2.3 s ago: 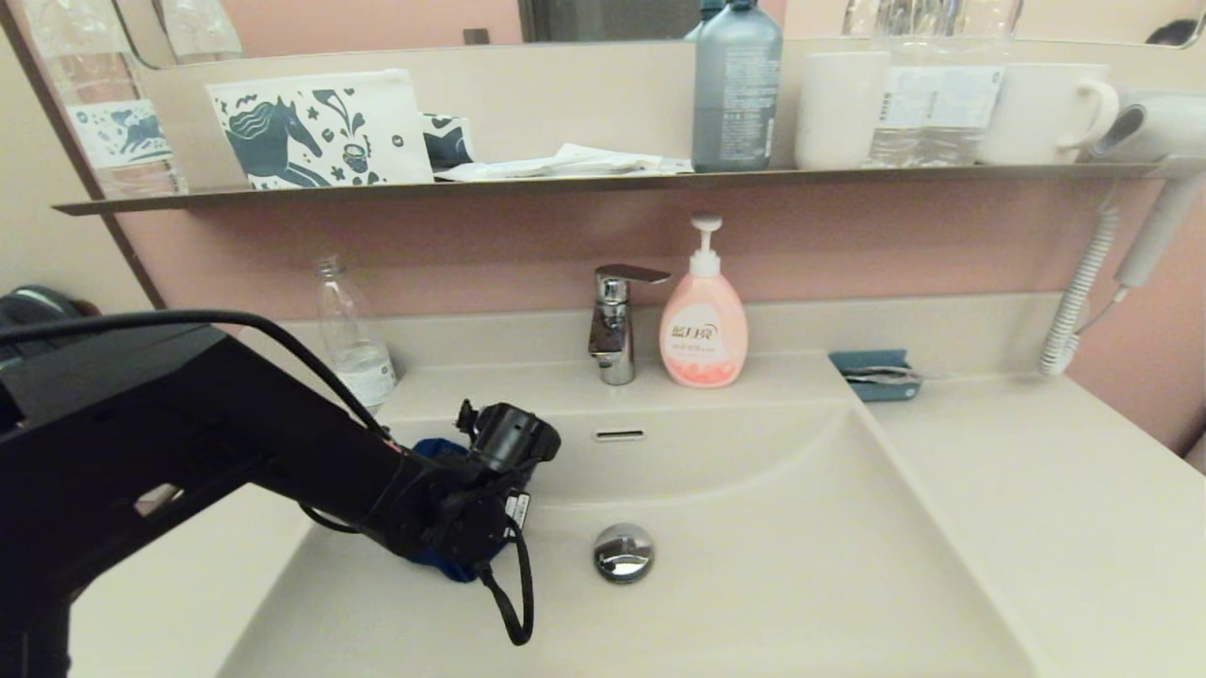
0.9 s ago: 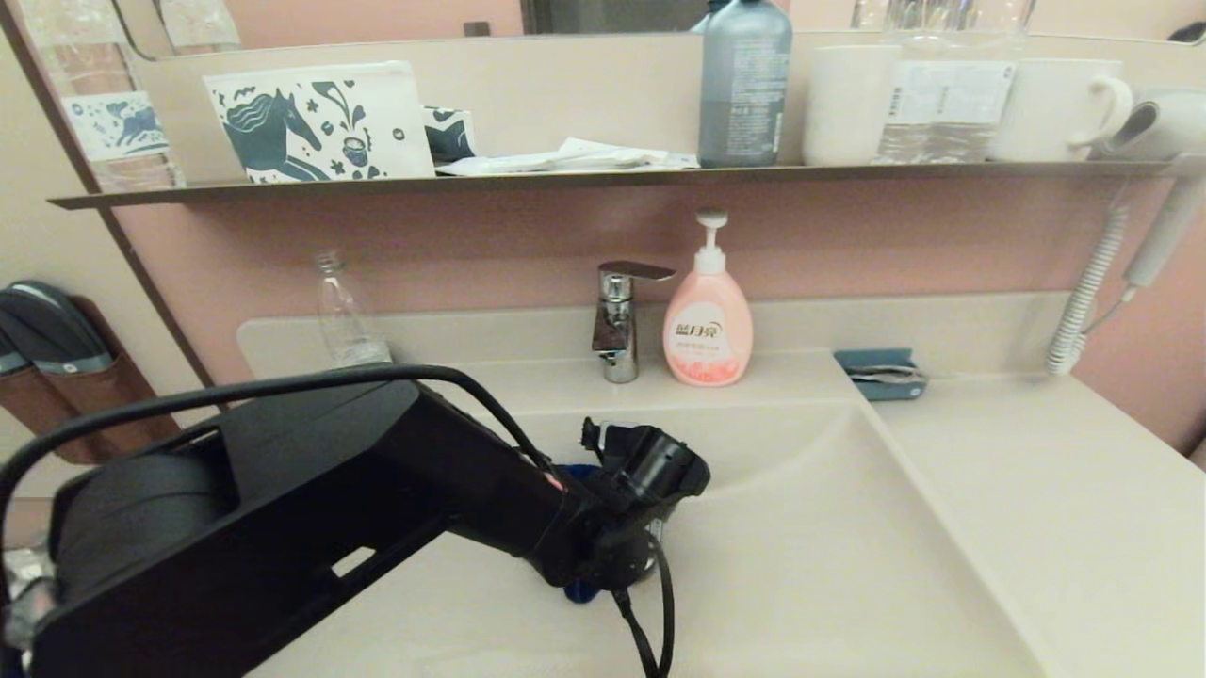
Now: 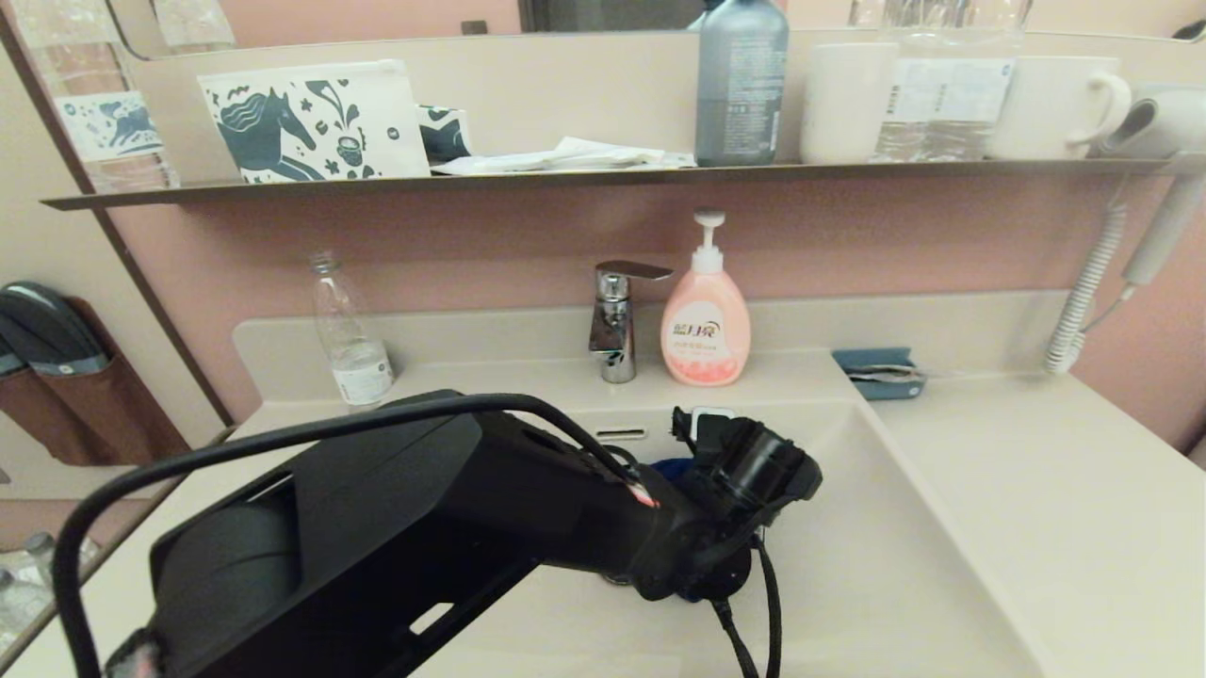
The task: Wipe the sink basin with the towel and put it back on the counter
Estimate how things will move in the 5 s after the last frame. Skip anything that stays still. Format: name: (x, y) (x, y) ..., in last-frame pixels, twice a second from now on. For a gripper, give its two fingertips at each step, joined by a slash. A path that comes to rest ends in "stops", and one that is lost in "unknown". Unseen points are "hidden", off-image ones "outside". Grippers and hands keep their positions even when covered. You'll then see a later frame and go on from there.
dark blue towel: (678, 527) (701, 595) hidden (489, 655) (426, 594) (378, 559) (412, 530) (457, 515) (518, 527) (578, 525) (622, 514)
robot's left gripper: (704, 495)/(716, 497) (699, 551)/(712, 554) (594, 643)/(607, 649) (490, 623)/(503, 630) (408, 573)/(421, 580) (334, 543)/(347, 549) (378, 484)/(389, 487) (449, 508)/(460, 510) (516, 520)/(527, 522) (571, 505)/(582, 505) (624, 492)/(634, 493)

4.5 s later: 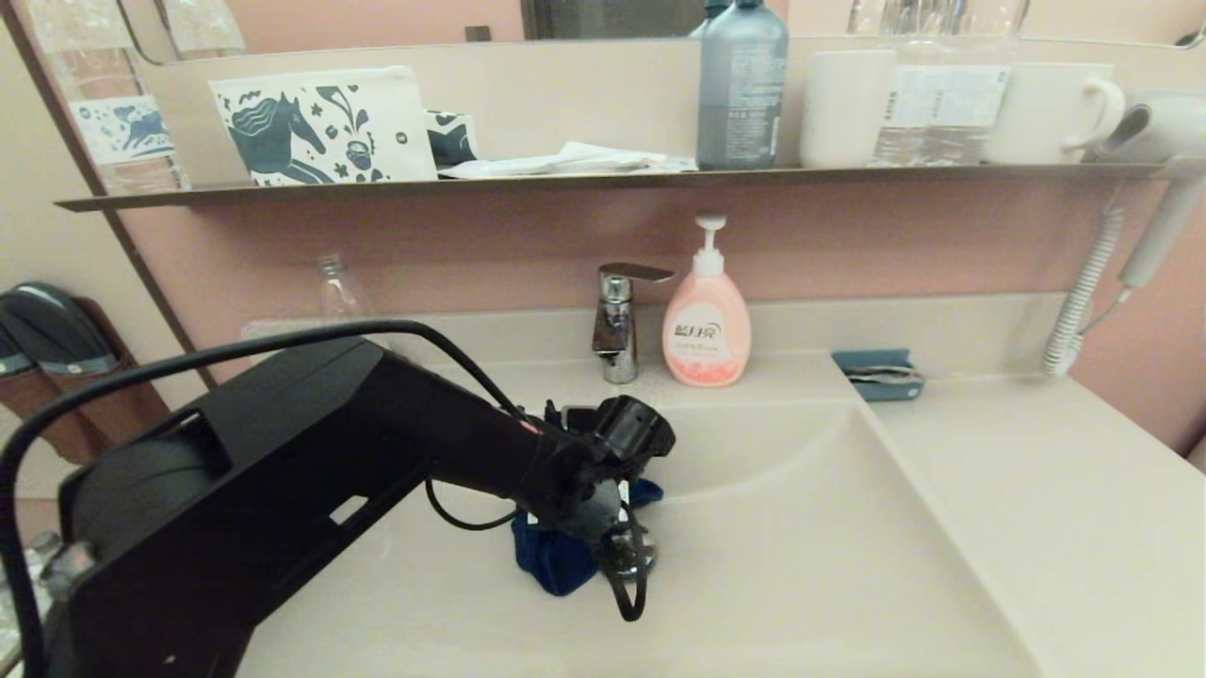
dark blue towel: (575, 525) (619, 514) (637, 528) (649, 547) (647, 585) (557, 642) (443, 662) (357, 651) (368, 630) (412, 562) (470, 514)
robot's left gripper: (569, 506)/(580, 506) (620, 494)/(631, 494) (656, 486)/(667, 487) (671, 508)/(683, 509) (641, 571)/(654, 574) (556, 624)/(570, 628) (413, 643)/(428, 649) (331, 603)/(347, 610) (340, 595)/(355, 600) (403, 506)/(417, 509) (450, 482)/(464, 482)

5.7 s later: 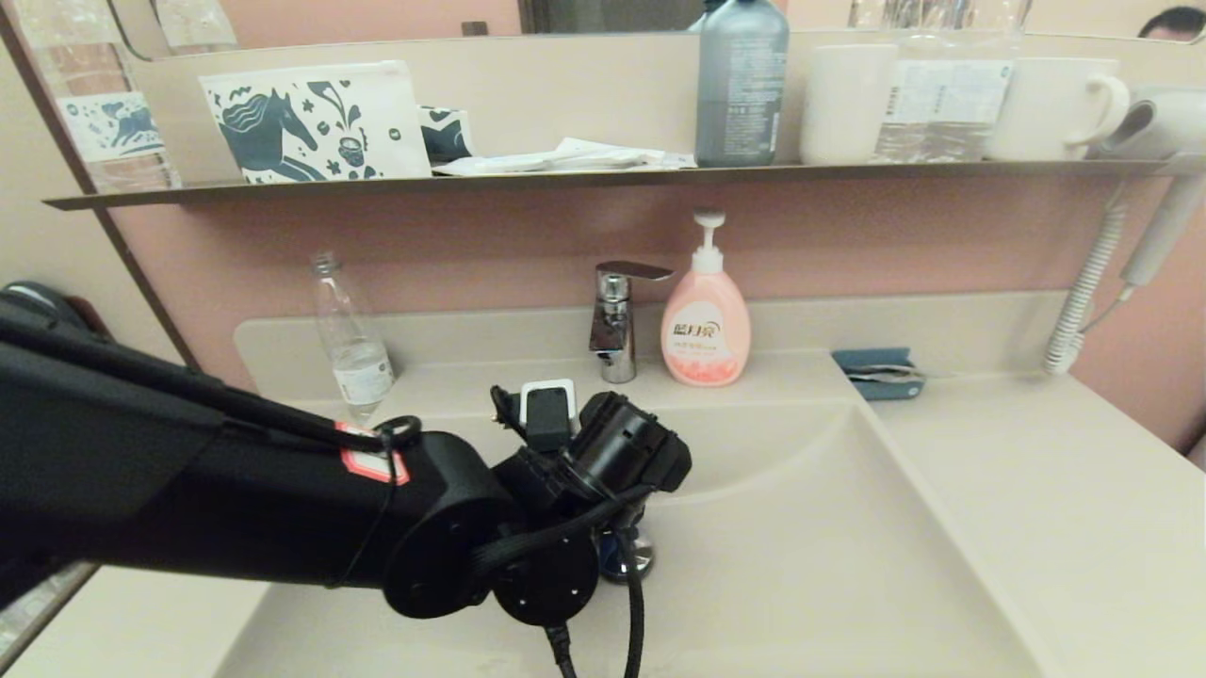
dark blue towel: (577, 514) (649, 486) (718, 490) (754, 482) (756, 469) (749, 460) (707, 465) (658, 465) (612, 467) (582, 469) (545, 470)
robot's left gripper: (560, 484)/(573, 483) (641, 441)/(654, 437) (710, 442)/(723, 439) (760, 440)/(773, 439) (766, 427)/(778, 427) (728, 406)/(739, 406) (676, 420)/(687, 421) (623, 417)/(634, 418) (576, 426)/(586, 426) (545, 432)/(556, 433) (514, 432)/(525, 432)

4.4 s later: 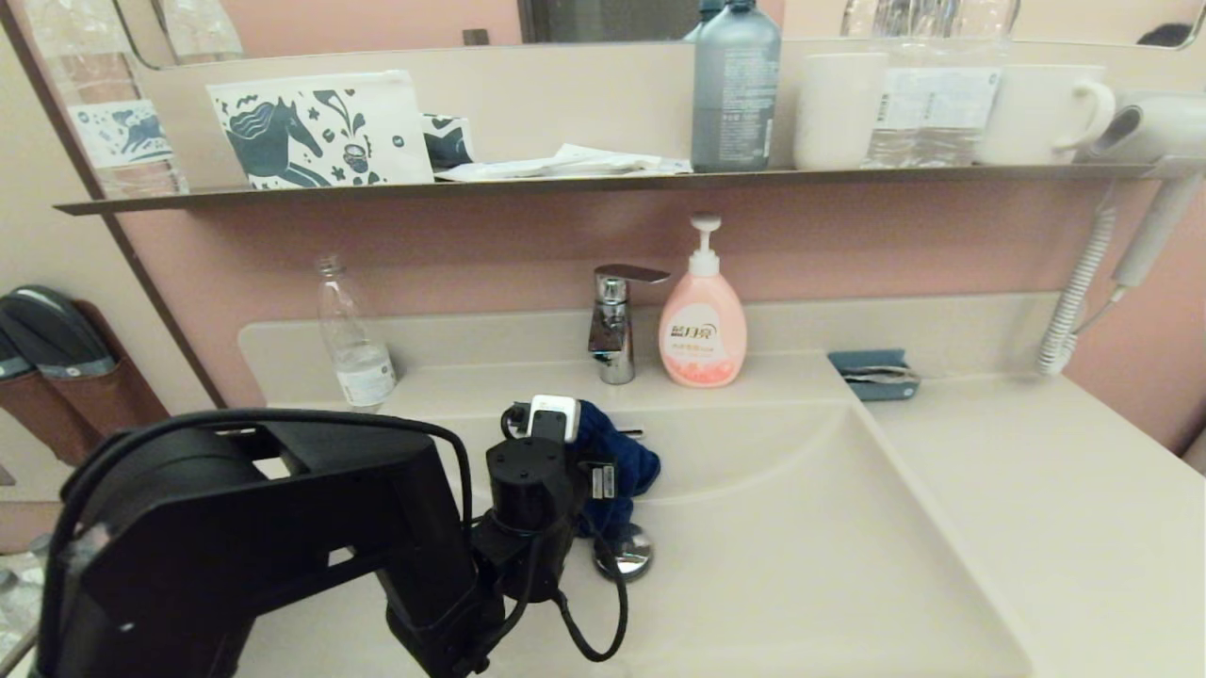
dark blue towel: (590, 469) (550, 469) (522, 475) (503, 475) (475, 468) (496, 470) (524, 473) (512, 481) (439, 493) (401, 493) (403, 497)
robot's left gripper: (554, 430)/(564, 431) (518, 433)/(529, 433) (495, 438)/(507, 439) (472, 435)/(484, 436) (435, 430)/(446, 430) (462, 425)/(473, 426) (525, 440)/(537, 442) (505, 442)/(517, 444) (412, 434)/(424, 438) (351, 455)/(365, 459) (407, 442)/(420, 445)

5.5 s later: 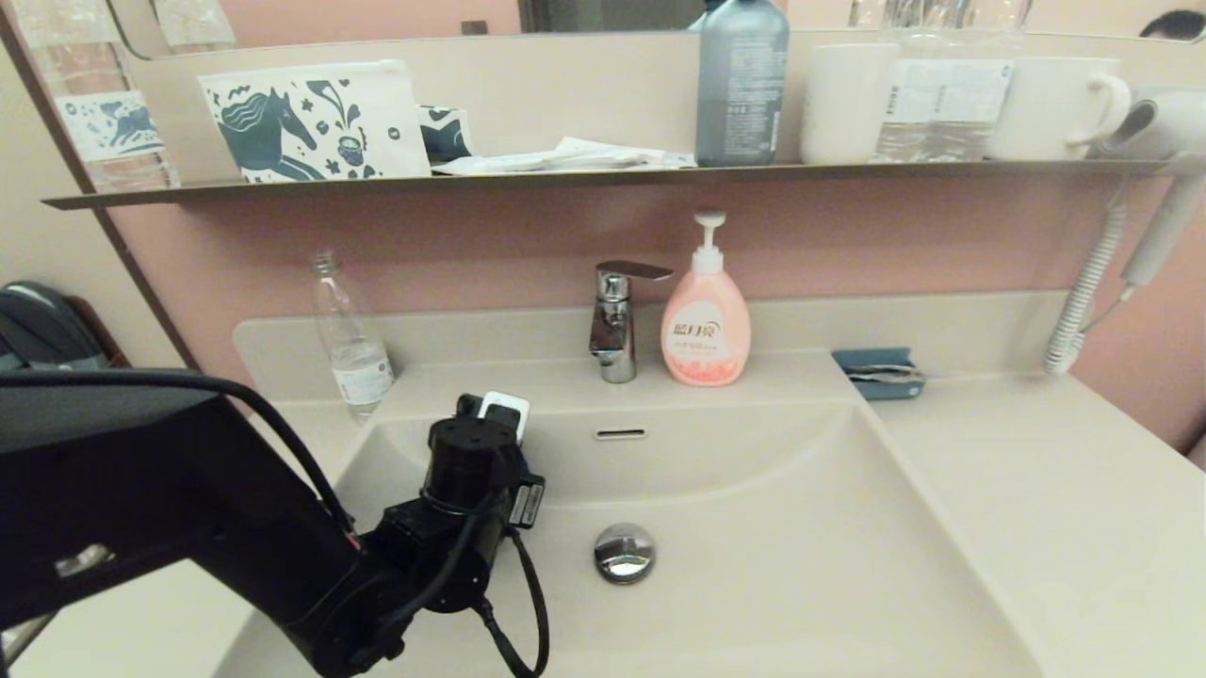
dark blue towel: hidden hidden hidden (582, 488) (522, 492) (463, 496) (409, 522) (379, 564) (373, 594) (403, 602) (453, 593)
robot's left gripper: (490, 453)/(501, 456) (533, 455)/(544, 458) (603, 453)/(614, 455) (579, 457)/(590, 459) (507, 460)/(518, 461) (448, 445)/(461, 447) (387, 475)/(401, 478) (302, 540)/(318, 542) (267, 575)/(285, 576) (359, 551)/(376, 552) (448, 510)/(464, 511)

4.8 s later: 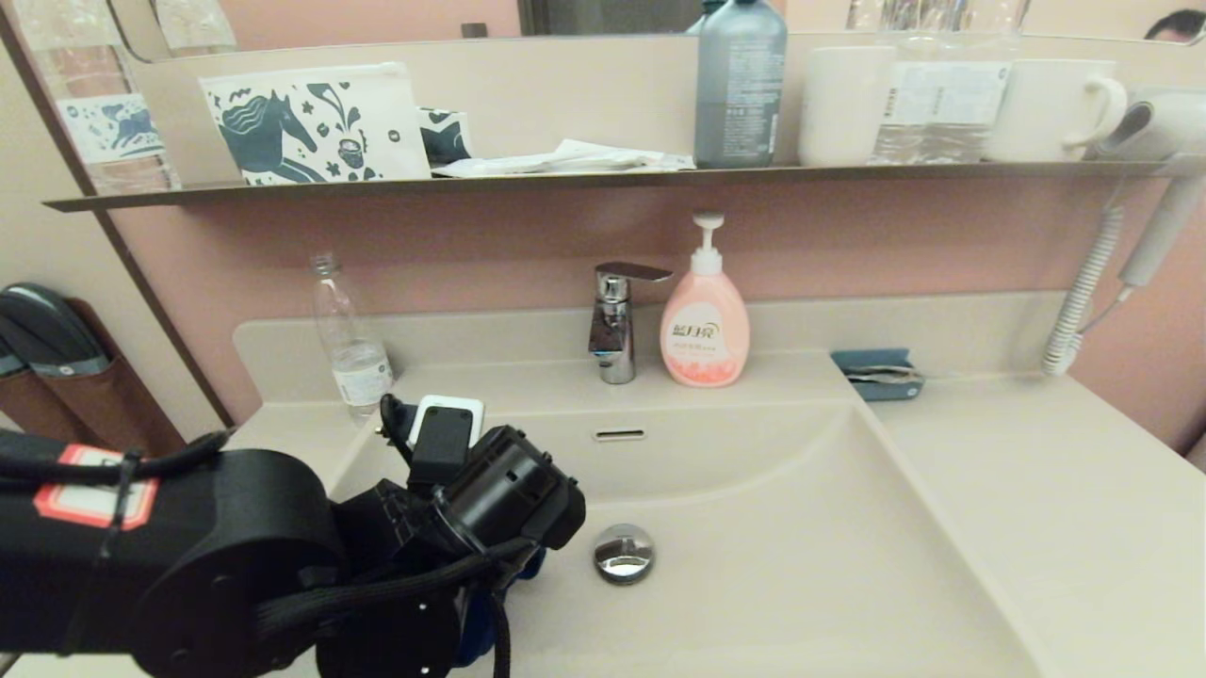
dark blue towel: (456, 584) (447, 609) (418, 644) (418, 604) (418, 565) (384, 513) (344, 460) (320, 448) (300, 450) (385, 413) (486, 369)
robot's left gripper: (433, 511)/(450, 512) (420, 538)/(436, 540) (334, 639)/(352, 642) (365, 593)/(380, 597) (369, 522)/(382, 527) (364, 460)/(376, 465) (306, 417)/(319, 422) (243, 457)/(258, 463) (259, 428)/(277, 431) (392, 324)/(408, 321) (482, 330)/(495, 327)

